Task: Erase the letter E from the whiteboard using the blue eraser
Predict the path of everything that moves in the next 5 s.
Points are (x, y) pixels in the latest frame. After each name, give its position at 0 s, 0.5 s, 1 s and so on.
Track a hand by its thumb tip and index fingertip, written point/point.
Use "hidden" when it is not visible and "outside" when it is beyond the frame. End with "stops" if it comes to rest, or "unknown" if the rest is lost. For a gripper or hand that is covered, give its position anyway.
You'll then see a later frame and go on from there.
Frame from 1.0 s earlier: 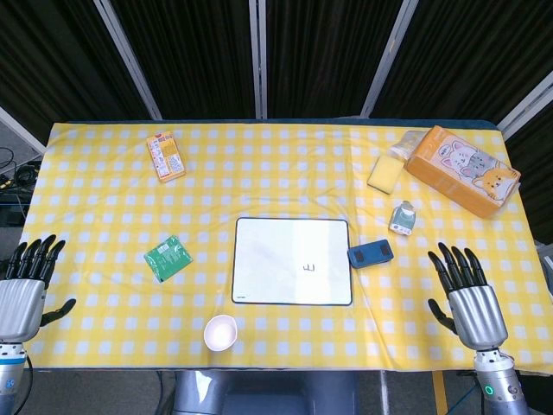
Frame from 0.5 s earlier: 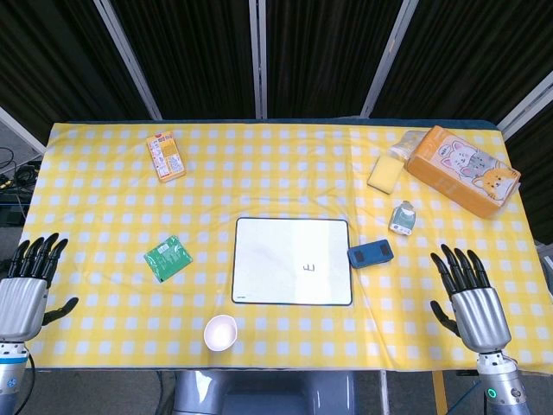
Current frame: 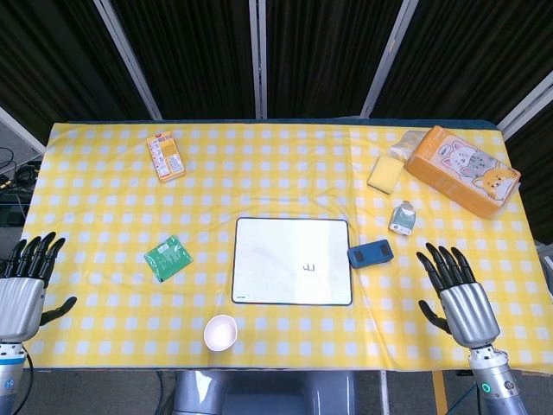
blue eraser: (371, 254) (371, 254) (371, 254) (371, 254) (371, 254) (371, 254) (371, 254) (364, 251) (346, 243) (311, 258) (286, 268)
left robot hand: (75, 297)/(64, 239) (72, 297)/(60, 237) (72, 295)/(60, 235) (74, 292)/(62, 232) (74, 291)/(63, 232) (74, 291)/(62, 232) (74, 291)/(63, 232) (74, 291)/(62, 231) (73, 290)/(61, 231) (71, 289)/(58, 229) (69, 289)/(56, 229)
right robot hand: (420, 301)/(417, 252) (392, 289)/(379, 246) (379, 274)/(363, 238) (377, 270)/(362, 237) (374, 269)/(359, 236) (372, 268)/(359, 237) (372, 268)/(359, 238) (364, 265)/(353, 235) (343, 257)/(336, 229) (308, 272)/(300, 244) (285, 283)/(275, 255)

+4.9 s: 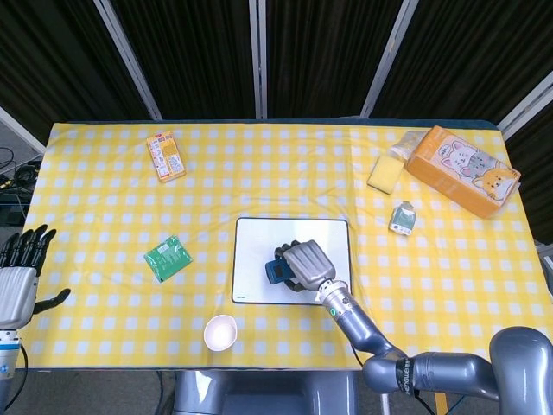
blue eraser: (288, 267) (284, 271) (295, 265) (306, 262) (298, 268) (309, 265) (340, 252) (360, 249) (379, 252) (385, 252) (379, 252)
left robot hand: (69, 290)/(55, 229) (70, 289)/(58, 229) (70, 289)/(57, 229) (72, 289)/(59, 230) (72, 290)/(59, 231) (72, 290)/(60, 231) (73, 291)/(61, 231) (74, 292)/(63, 232) (77, 294)/(67, 234) (80, 296)/(70, 236) (80, 298)/(71, 239)
right robot hand: (286, 282)/(276, 253) (283, 286)/(273, 257) (293, 279)/(285, 251) (303, 276)/(296, 248) (295, 282)/(288, 253) (306, 279)/(299, 250) (335, 266)/(331, 237) (354, 263)/(351, 234) (374, 267)/(370, 238) (394, 274)/(391, 239) (423, 288)/(426, 241)

